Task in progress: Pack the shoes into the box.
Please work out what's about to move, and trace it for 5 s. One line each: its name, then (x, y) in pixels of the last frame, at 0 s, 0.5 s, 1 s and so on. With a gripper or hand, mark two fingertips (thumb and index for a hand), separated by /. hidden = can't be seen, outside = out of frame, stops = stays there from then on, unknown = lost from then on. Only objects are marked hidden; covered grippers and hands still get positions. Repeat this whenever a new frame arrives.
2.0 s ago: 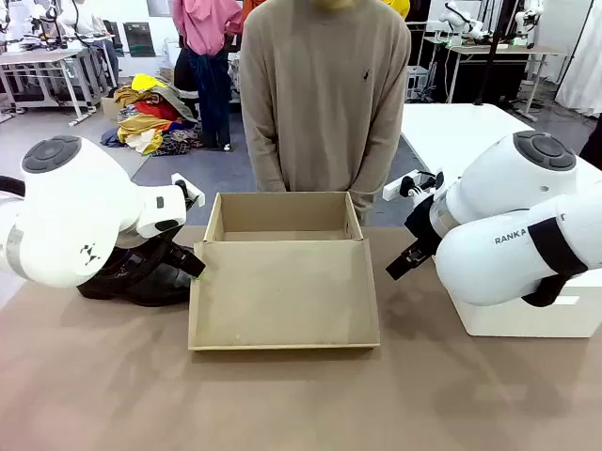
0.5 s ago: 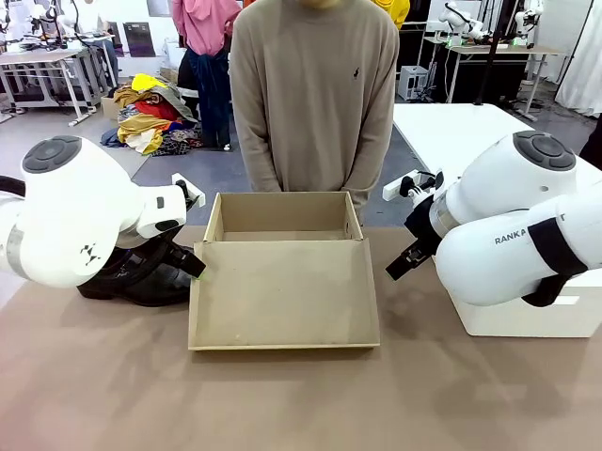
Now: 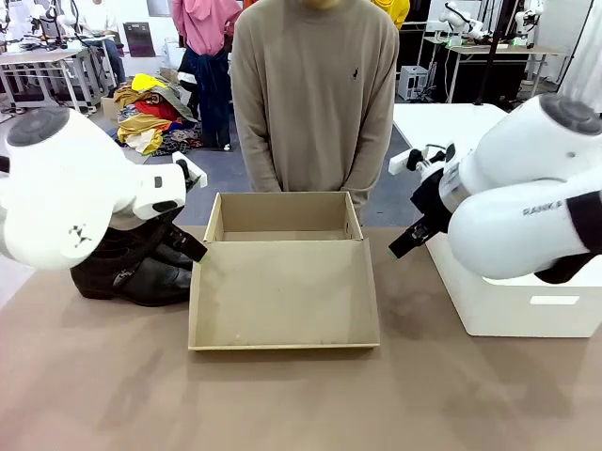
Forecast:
white tissue paper sheet: hidden (522, 259) (522, 259) (522, 259) (522, 259) (522, 259) (522, 258) (522, 256) (517, 227) (491, 159) (406, 110)
hand on the left: outside outside outside outside outside outside outside outside outside (384, 115)/(394, 144) (340, 73)/(347, 94)
hand on the right: outside outside outside outside outside (370, 174)/(371, 187) (428, 197)/(426, 209) (485, 221)/(481, 231) (516, 175)/(514, 179) (494, 60)/(499, 56) (422, 85)/(418, 92)
robot's left gripper: (202, 259)/(170, 239) (185, 239)/(162, 211) (154, 219)/(145, 192) (143, 203)/(137, 179) (140, 204)/(132, 181) (140, 205)/(132, 182) (140, 205)/(132, 182) (130, 201)/(123, 175) (98, 179)/(103, 148) (85, 171)/(102, 142) (88, 180)/(106, 154)
robot's right gripper: (425, 232)/(394, 254) (423, 209)/(399, 236) (438, 200)/(426, 228) (441, 183)/(431, 208) (442, 172)/(432, 199) stops

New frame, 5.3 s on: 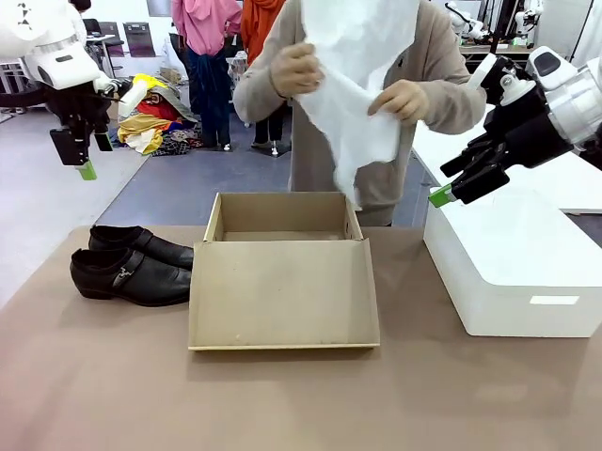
white tissue paper sheet: (356, 80) (319, 133) (294, 197) (295, 248) (300, 254) (302, 259) (293, 255) (286, 256) (284, 259) (284, 261) (284, 256)
hand on the left: (313, 48)/(319, 64) (271, 99)/(277, 111) (245, 148)/(245, 159) (243, 173)/(238, 186) (248, 163)/(244, 175) (255, 150)/(256, 158) (266, 204)/(265, 226) (283, 262)/(275, 291) (282, 249)/(276, 276) (276, 204)/(270, 228) (277, 201)/(270, 224)
hand on the right: (378, 101)/(369, 114) (363, 132)/(362, 147) (345, 171)/(354, 188) (337, 199)/(355, 214) (345, 201)/(357, 215) (339, 219)/(340, 232) (320, 228)/(331, 232) (309, 229)/(320, 239) (302, 216)/(310, 233) (300, 193)/(305, 212) (306, 205)/(312, 220)
robot's left gripper: (90, 177)/(108, 151) (91, 179)/(108, 153) (99, 186)/(113, 164) (101, 197)/(116, 176) (106, 211)/(120, 191) (112, 211)/(126, 191) (113, 214)/(126, 194) (117, 217)/(130, 198) (118, 223)/(131, 204) (120, 227)/(132, 209) (121, 233)/(134, 216)

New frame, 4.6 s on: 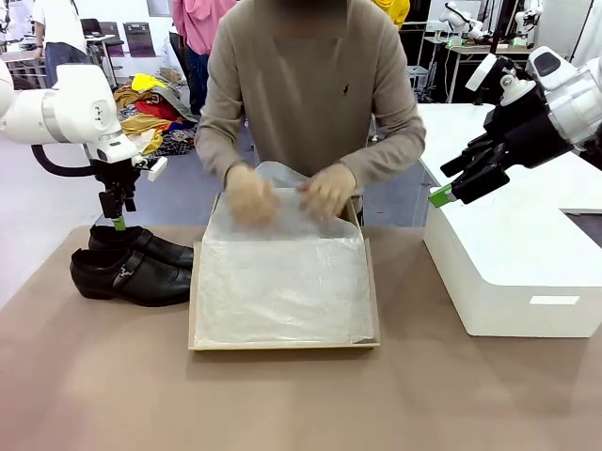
black leather shoe: (143, 248) (143, 248) (143, 248) (143, 248) (144, 245) (140, 239) (136, 232) (130, 216) (123, 201) (117, 194) (116, 195)
white tissue paper sheet: (284, 261) (284, 255) (283, 248) (287, 263) (291, 263) (291, 262) (292, 261) (292, 262) (294, 268) stops
hand on the left: (275, 195)/(269, 218) (278, 202)/(270, 225) (281, 209)/(271, 233) (255, 231)/(243, 253) (245, 195)/(245, 207) (237, 221)/(233, 234) (228, 247)/(221, 261) (229, 299)/(223, 326) (243, 297)/(233, 321) (264, 254)/(255, 272) (284, 175)/(279, 187)
hand on the right: (299, 189)/(304, 208) (307, 209)/(314, 223) (315, 229)/(324, 238) (331, 229)/(341, 231) (329, 207)/(340, 217) (319, 208)/(328, 218) (308, 208)/(315, 220) (305, 205)/(309, 216) (313, 204)/(313, 214) (311, 216)/(312, 229) (333, 184)/(333, 202)
robot's left gripper: (121, 228)/(133, 211) (122, 234)/(134, 217) (121, 242)/(134, 227) (123, 243)/(134, 231) (127, 242)/(131, 238) (127, 240)/(128, 239) (122, 228)/(122, 228) (110, 206)/(111, 205) (102, 189)/(102, 188) (94, 183)/(95, 182) (95, 186)/(96, 185)

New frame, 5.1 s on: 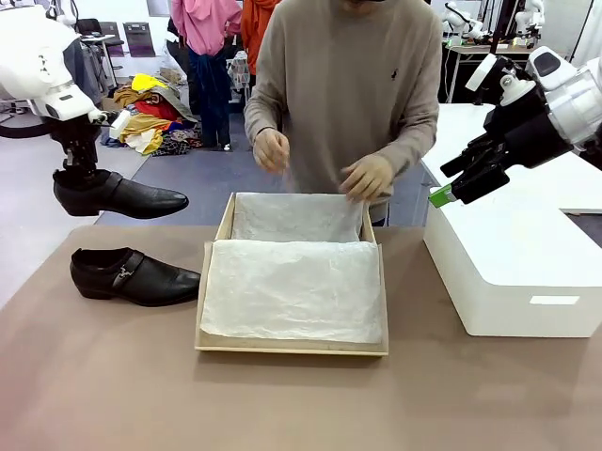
black leather shoe: (117, 195) (124, 189) (132, 180) (141, 172) (152, 172) (163, 173) (174, 175) (192, 174) (236, 177) (274, 189) (290, 204)
robot's left gripper: (96, 186)/(96, 185) (95, 186)/(96, 185) (90, 173)/(90, 172) (112, 160)/(112, 159) (148, 160)/(148, 159) (153, 163)/(153, 162) (153, 163)/(153, 162) (166, 162)/(166, 161) (207, 165)/(207, 165) (246, 178)/(246, 178) (264, 194)/(265, 193)

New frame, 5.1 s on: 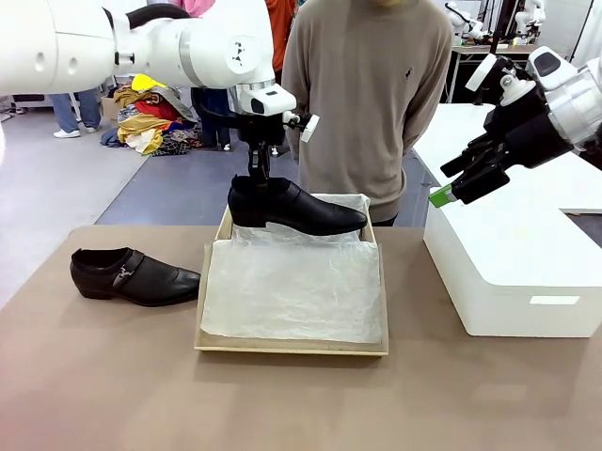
black leather shoe: (293, 207) (292, 211) (290, 211) (290, 217) (293, 223) (292, 227) (287, 237) stops
robot's left gripper: (266, 196)/(266, 195) (268, 200)/(268, 200) (264, 201)/(265, 200) (265, 208)/(265, 207) (268, 215)/(269, 215) (269, 218)/(269, 217) (267, 215)/(269, 207) (249, 197)/(252, 182) (236, 186)/(239, 171) (240, 190)/(243, 175) (239, 190)/(243, 175)

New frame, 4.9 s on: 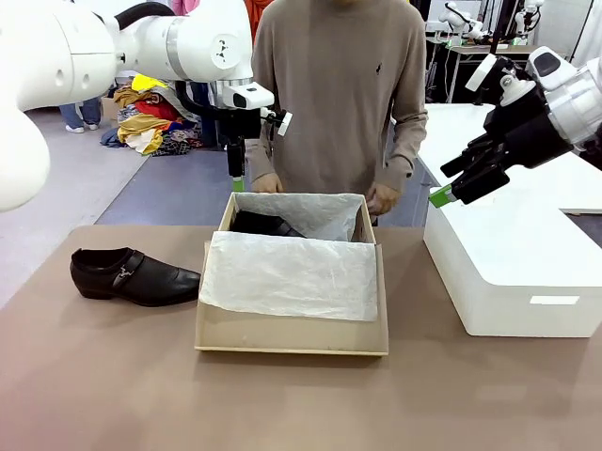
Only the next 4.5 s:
black leather shoe: (286, 239) (286, 239) (286, 239) (287, 236) (294, 225) (298, 223) (298, 226) stops
hand on the left: (281, 191)/(275, 202) (296, 172)/(290, 180) (283, 174)/(279, 182) (263, 222)/(257, 236) (269, 221)/(261, 237) (260, 204)/(251, 219) (242, 176)/(232, 189) (239, 175)/(229, 188) (246, 193)/(238, 207) (253, 211)/(248, 226)
hand on the right: (367, 197)/(368, 210) (334, 172)/(337, 185) (294, 210)/(291, 222) (286, 231)/(286, 242) (296, 220)/(292, 232) (307, 203)/(307, 214) (318, 180)/(327, 190) (321, 176)/(332, 186) (319, 184)/(328, 194) (317, 191)/(323, 203)
robot's left gripper: (239, 190)/(243, 175) (236, 187)/(239, 172) (186, 166)/(190, 151) (140, 171)/(155, 151) (138, 182)/(155, 162) (133, 177)/(150, 158) (133, 178)/(150, 158) (134, 178)/(150, 158) (107, 189)/(122, 168) (98, 219)/(114, 196)

